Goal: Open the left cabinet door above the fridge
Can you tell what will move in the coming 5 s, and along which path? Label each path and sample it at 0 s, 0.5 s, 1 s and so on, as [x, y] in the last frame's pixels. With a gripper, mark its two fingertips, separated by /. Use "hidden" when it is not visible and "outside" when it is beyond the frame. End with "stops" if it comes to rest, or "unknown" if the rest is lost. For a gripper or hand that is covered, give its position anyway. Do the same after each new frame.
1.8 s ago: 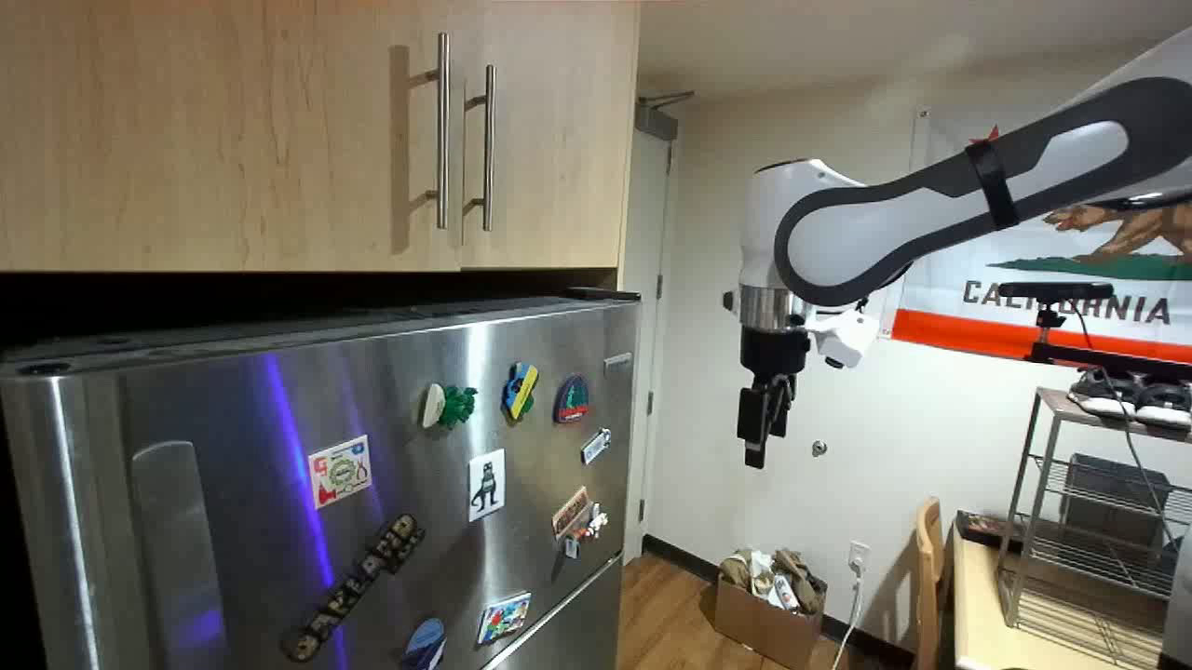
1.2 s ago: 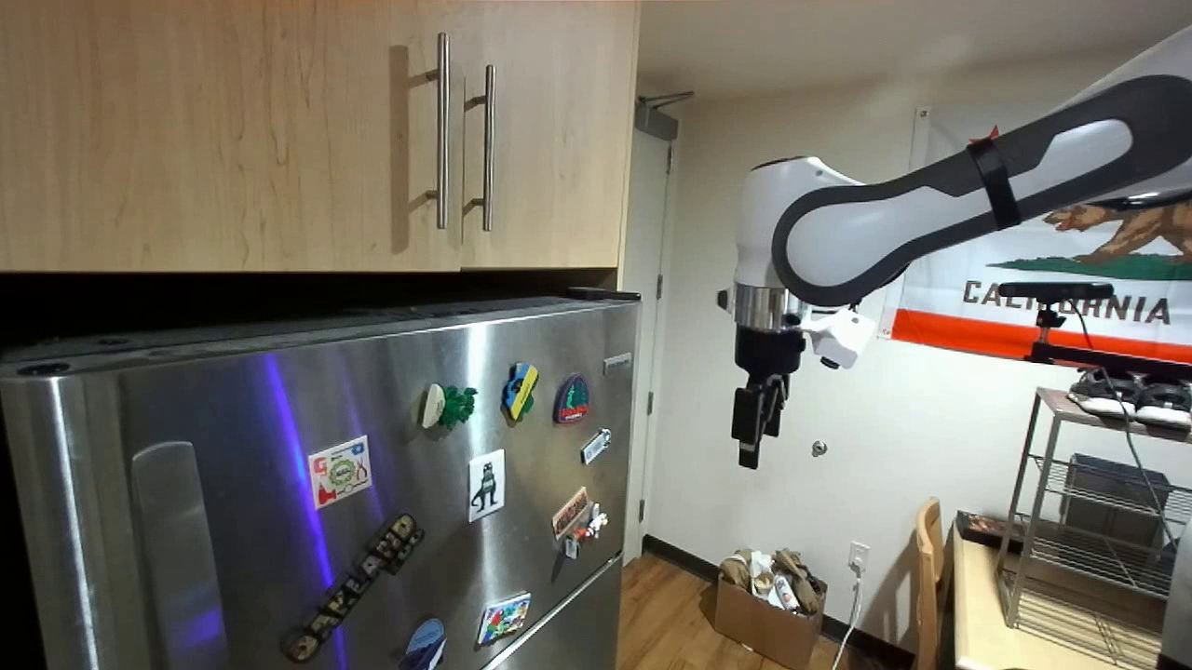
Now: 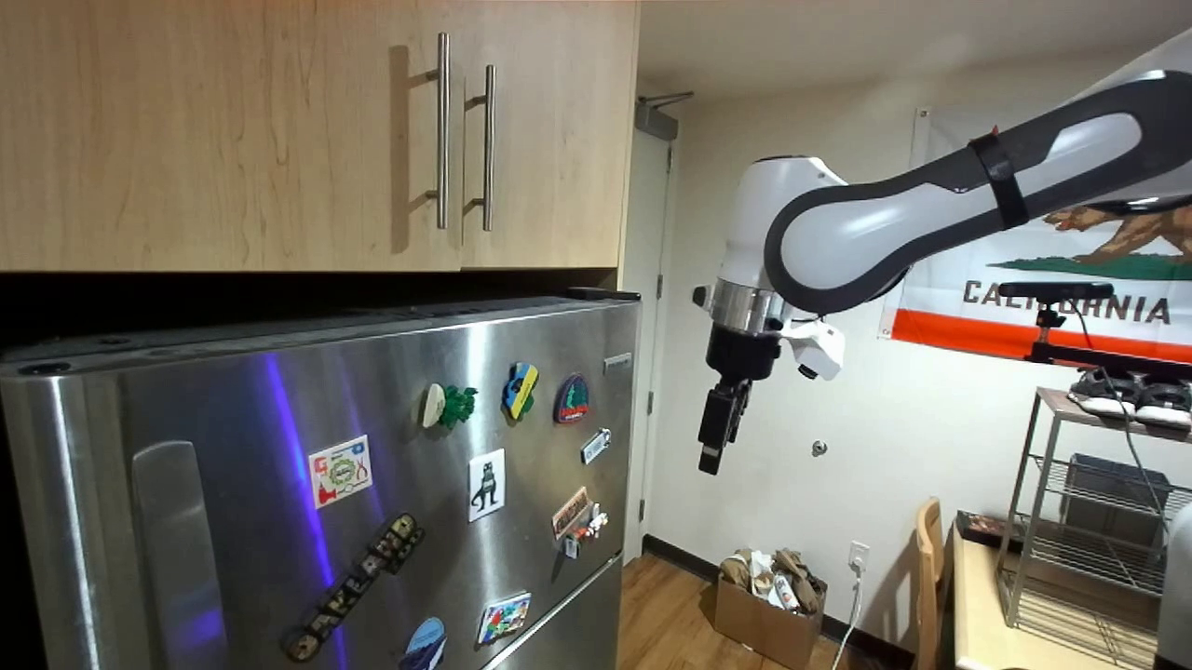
gripper: [725, 440]/[709, 469] [700, 438]/[689, 466] [699, 437]/[690, 462] [675, 409]/[666, 433] [654, 322]/[652, 346] [657, 291]/[660, 316] [613, 261]/[611, 285] [552, 199]/[535, 211] [499, 150]/[470, 155] [497, 159]/[468, 165] [477, 152]/[447, 154]

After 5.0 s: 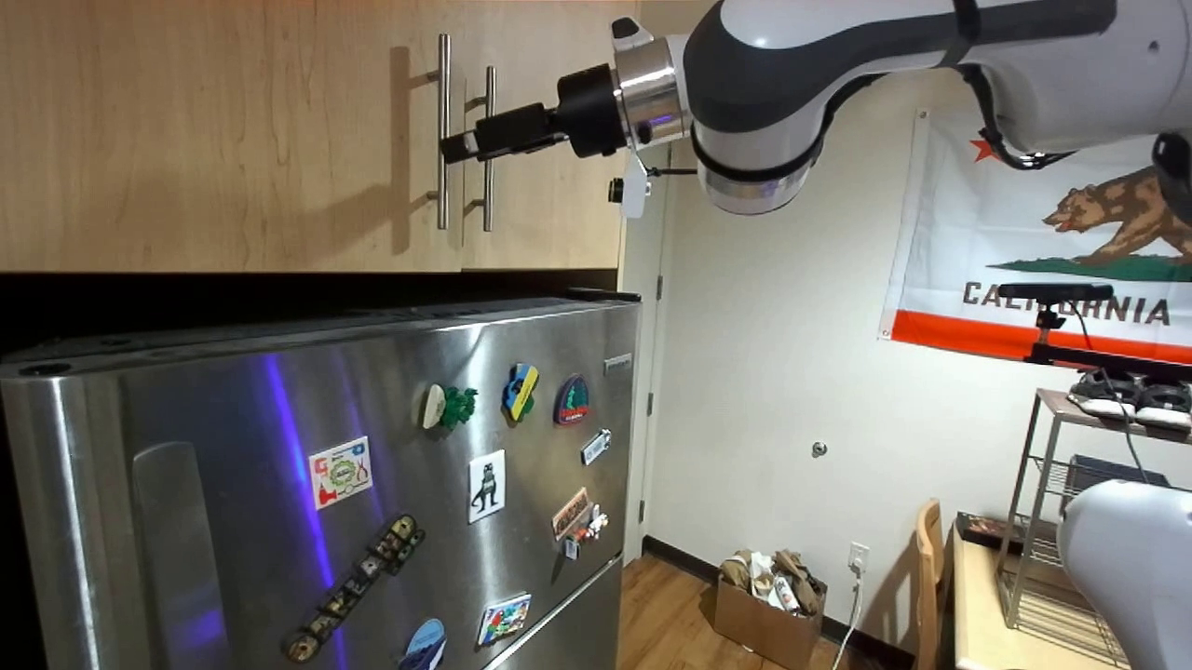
gripper: [477, 152]/[447, 154] [473, 115]/[440, 113] [488, 115]/[455, 112] [475, 137]/[444, 137] [456, 138]/[444, 138] [448, 135]/[448, 135] [425, 134]/[425, 134] [442, 115]/[431, 116] [524, 82]/[497, 77] [517, 126]/[486, 123] [486, 152]/[454, 152]

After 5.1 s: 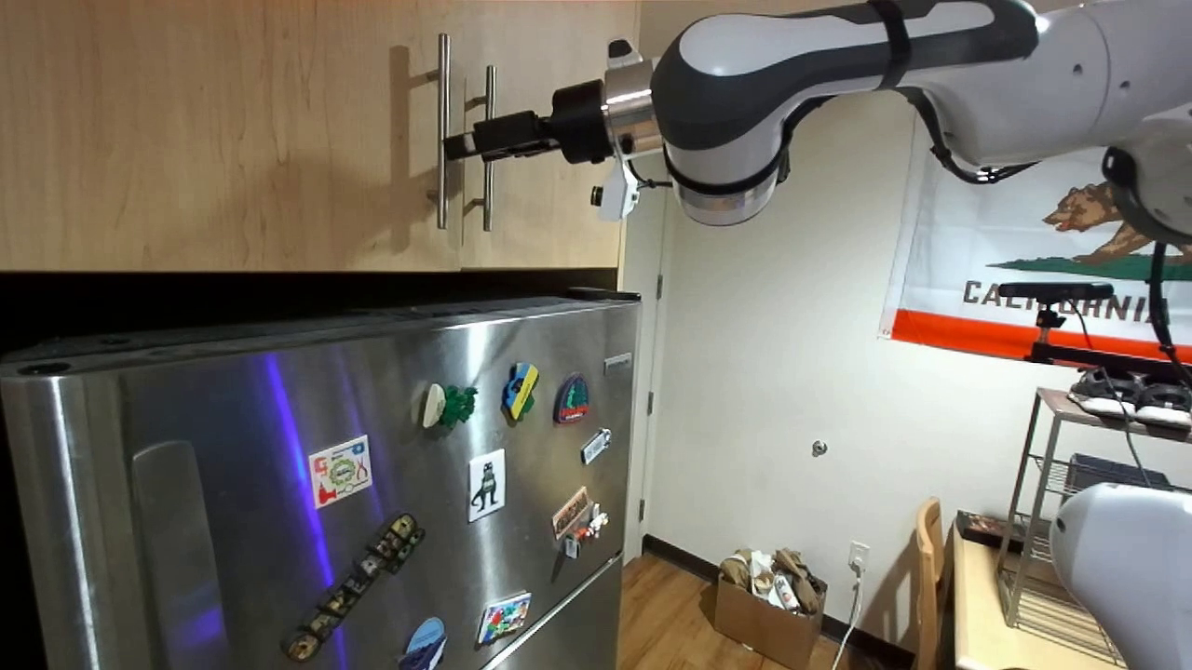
gripper: [483, 153]/[450, 152] [454, 170]/[423, 171] [434, 179]/[423, 180] [432, 179]/[425, 179] [435, 178]/[428, 178] stops

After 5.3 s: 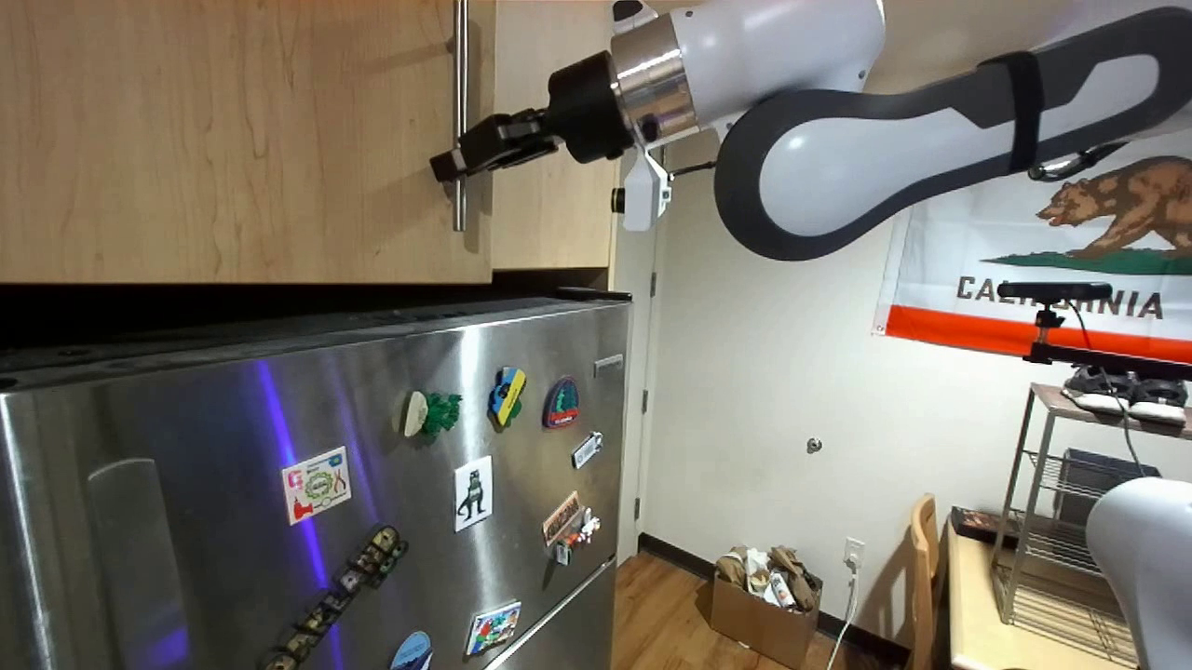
light wooden cabinet door with metal handle: [246, 141] [251, 142] [256, 143] [261, 144] [267, 145] [271, 145] stops
gripper: [446, 169]/[437, 170] [449, 166]/[440, 166] [453, 160]/[442, 161] [451, 153]/[439, 153] [447, 155]/[411, 165] [451, 152]/[377, 194] [465, 152]/[400, 197] [474, 155]/[421, 199] [476, 157]/[428, 200] [477, 157]/[433, 200] [480, 161]/[446, 200]

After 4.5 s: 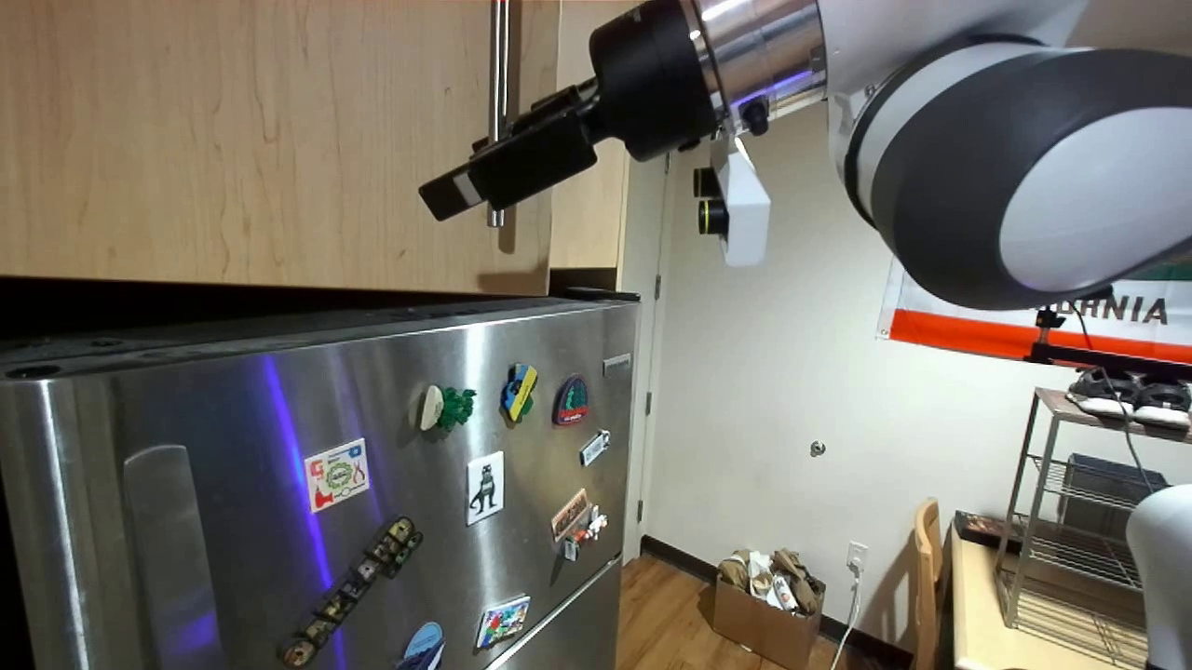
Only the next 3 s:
gripper: [477, 157]/[433, 200] [480, 160]/[446, 200] [482, 162]/[447, 195] [487, 159]/[452, 185] [513, 127]/[485, 149] [554, 83]/[538, 96] [560, 99]/[545, 115]

